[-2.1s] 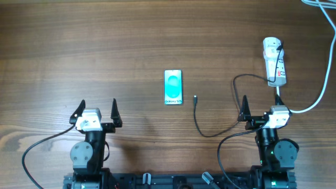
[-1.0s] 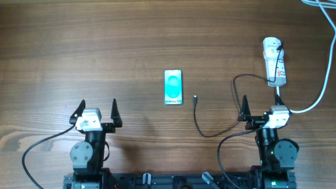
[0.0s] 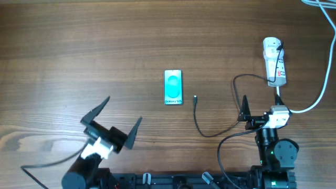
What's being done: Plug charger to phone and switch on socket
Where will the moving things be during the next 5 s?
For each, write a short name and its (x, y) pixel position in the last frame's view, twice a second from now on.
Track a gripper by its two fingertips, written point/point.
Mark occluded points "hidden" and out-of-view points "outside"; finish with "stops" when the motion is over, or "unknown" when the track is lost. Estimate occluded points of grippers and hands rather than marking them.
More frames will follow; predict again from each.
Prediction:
robot's left gripper: (109, 97)/(139, 116) (110, 73)/(138, 94) (124, 57)/(145, 61) (151, 64)/(177, 66) (152, 67)/(178, 67) (159, 78)/(183, 75) (161, 83)/(185, 82) (161, 84)/(185, 83) (161, 86)/(184, 86) (162, 87)/(185, 86) (164, 87)/(182, 86)

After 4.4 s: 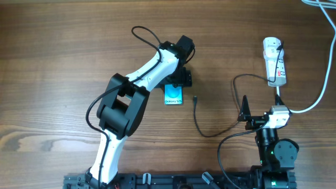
blue-screen Galaxy smartphone: (173, 87) (173, 88) (172, 88) (174, 84) (180, 67) (175, 58) (170, 51) stops
robot's left gripper: (162, 87)/(185, 86) (164, 87)/(183, 86) (165, 87)/(182, 86) (166, 84)/(182, 80) (177, 67)/(185, 54) (176, 61)/(178, 43) (169, 58)/(171, 39) stops
robot's right gripper: (245, 96)/(275, 95) (245, 96)/(275, 95) (245, 96)/(275, 95) (245, 96)/(275, 95) (245, 96)/(275, 95) (245, 96)/(275, 95) (246, 95)/(276, 94) (244, 95)/(276, 89) (247, 75)/(281, 69) (234, 74)/(260, 71) (221, 70)/(245, 70)

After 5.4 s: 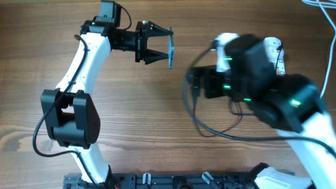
blue-screen Galaxy smartphone: (171, 47) (168, 42) stops
robot's left gripper: (170, 53)/(171, 35) (166, 48)/(168, 29) stops
robot's right gripper: (187, 75)/(219, 71) (177, 66)/(210, 62) (245, 37)/(278, 50) (246, 38)/(278, 52) (238, 39)/(269, 52) (226, 44)/(245, 47) (180, 61)/(203, 56) (162, 56)/(186, 52) (161, 47)/(181, 45) (165, 45)/(178, 44) (166, 45)/(175, 44)

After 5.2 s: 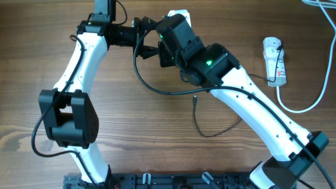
blue-screen Galaxy smartphone: (167, 41) (167, 41) (167, 41) (167, 41) hidden (178, 40) (178, 39) stops
robot's left gripper: (166, 49)/(168, 30) (166, 49)/(168, 30) (166, 49)/(168, 29) (166, 49)/(168, 29) (166, 53)/(169, 24) (166, 53)/(168, 25) (166, 49)/(168, 28) (165, 46)/(167, 25) (171, 44)/(173, 25) (171, 40)/(172, 29) (171, 37)/(172, 32)
robot's right gripper: (166, 45)/(175, 44) (166, 44)/(174, 43) (166, 43)/(172, 42) (169, 42)/(171, 42) (169, 39)/(171, 40) (179, 37)/(180, 39) (179, 36)/(179, 38) (180, 36)/(180, 38) (178, 36)/(179, 37) stops

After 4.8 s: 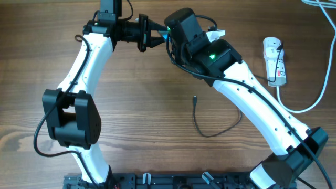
blue-screen Galaxy smartphone: (178, 37) (178, 36) (175, 33) (161, 33) (148, 33) (140, 34) (140, 34) (140, 35) (140, 36) (140, 36) (144, 28)
robot's left gripper: (171, 38)/(172, 31) (171, 34)/(171, 34) (170, 32)/(170, 32) (145, 29)/(145, 29) (138, 33)/(138, 33) (138, 33)/(138, 33) (138, 34)/(138, 34) (138, 34)/(138, 34) (138, 35)/(138, 34) (138, 35)/(138, 34) (144, 27)/(144, 27)
robot's right gripper: (178, 35)/(178, 37) (177, 35)/(177, 38) (182, 16)/(196, 43) (214, 46)/(241, 58) (194, 85)/(218, 87) (188, 101)/(208, 101) (192, 105)/(203, 105) (194, 107)/(201, 107) (194, 106)/(199, 106) (195, 105)/(197, 106) (195, 104)/(195, 104)

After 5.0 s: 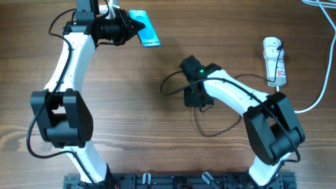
blue-screen Galaxy smartphone: (144, 28) (158, 24) (165, 23) (177, 25) (180, 27) stops
black charger cable plug: hidden (182, 78) (180, 68) (180, 66) (179, 62) (179, 60) stops
robot's left gripper: (144, 27)/(144, 27) (158, 22)/(158, 22) (166, 21)/(166, 21) (179, 24)/(179, 24) stops
robot's right gripper: (195, 104)/(195, 104) (182, 85)/(183, 85) (180, 76)/(180, 76) (179, 73)/(179, 73) (179, 70)/(180, 69) (179, 66)/(180, 66) stops

